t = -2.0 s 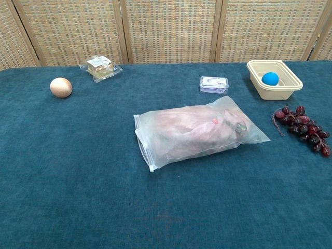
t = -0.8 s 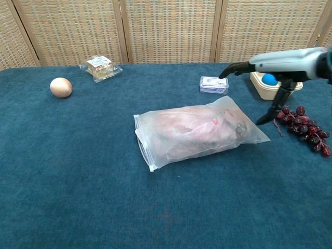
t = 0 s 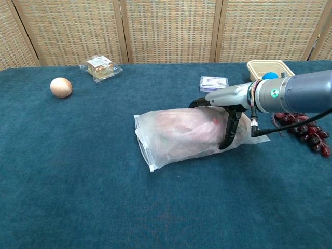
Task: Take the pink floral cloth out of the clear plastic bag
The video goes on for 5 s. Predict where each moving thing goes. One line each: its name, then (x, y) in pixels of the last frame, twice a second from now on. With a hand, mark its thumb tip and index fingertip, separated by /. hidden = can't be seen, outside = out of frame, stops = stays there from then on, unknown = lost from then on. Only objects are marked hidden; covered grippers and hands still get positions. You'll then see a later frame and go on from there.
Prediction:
clear plastic zip bag: (196, 133) (198, 125) (177, 95) (139, 96) (135, 98) (137, 98) (140, 97) (141, 96) (142, 95) (144, 96) (153, 100)
pink floral cloth: (198, 131) (198, 123) (177, 93) (139, 95) (135, 96) (137, 96) (140, 96) (141, 95) (142, 94) (144, 94) (152, 97)
left robot hand: outside outside outside (0, 86)/(19, 56) (60, 95)/(75, 68) (76, 100)/(96, 73) (84, 97)/(103, 72) (88, 103)/(110, 74) (97, 101)/(117, 76) (99, 99)/(120, 78) (104, 103)/(125, 85)
right robot hand: (220, 148)/(188, 110) (210, 137)/(192, 108) (188, 112)/(179, 80) (153, 114)/(141, 82) (149, 116)/(137, 84) (150, 116)/(139, 84) (153, 115)/(141, 83) (152, 114)/(140, 82) (152, 112)/(140, 80) (156, 111)/(145, 80) (184, 109)/(166, 76)

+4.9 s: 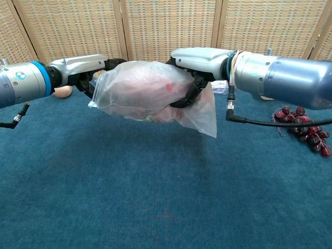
clear plastic zip bag: (156, 95) (146, 114) (146, 113) (146, 113) (147, 113) (145, 113) (145, 113) (144, 113) (144, 113) (145, 111) (165, 105)
pink floral cloth: (154, 92) (146, 111) (146, 110) (147, 109) (148, 110) (145, 110) (144, 110) (143, 110) (142, 110) (137, 107) (99, 89)
left robot hand: (105, 103)/(125, 85) (103, 103)/(125, 84) (104, 99)/(126, 81) (106, 98)/(128, 79) (108, 100)/(130, 81) (105, 100)/(127, 81) (104, 100)/(126, 82) (103, 100)/(125, 82) (101, 100)/(123, 82) (96, 95)/(116, 78) (62, 71)/(74, 55)
right robot hand: (171, 105)/(158, 76) (230, 129)/(190, 87) (244, 155)/(191, 129) (220, 165)/(169, 152) (205, 159)/(157, 147) (199, 158)/(154, 145) (188, 157)/(155, 147) (181, 156)/(157, 148) (179, 156)/(161, 149) (183, 154)/(165, 147) (214, 143)/(196, 137)

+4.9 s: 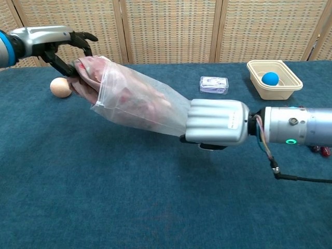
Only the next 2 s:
clear plastic zip bag: (151, 103) (217, 116) (223, 111) (228, 112) (227, 129)
pink floral cloth: (120, 92) (16, 77) (25, 87) (34, 96) (39, 100)
left robot hand: (78, 77)/(92, 61) (0, 46)/(4, 30) outside outside outside
right robot hand: (200, 146)/(182, 140) (268, 133)/(250, 127) (290, 138)/(251, 114) (308, 142)/(252, 104) outside

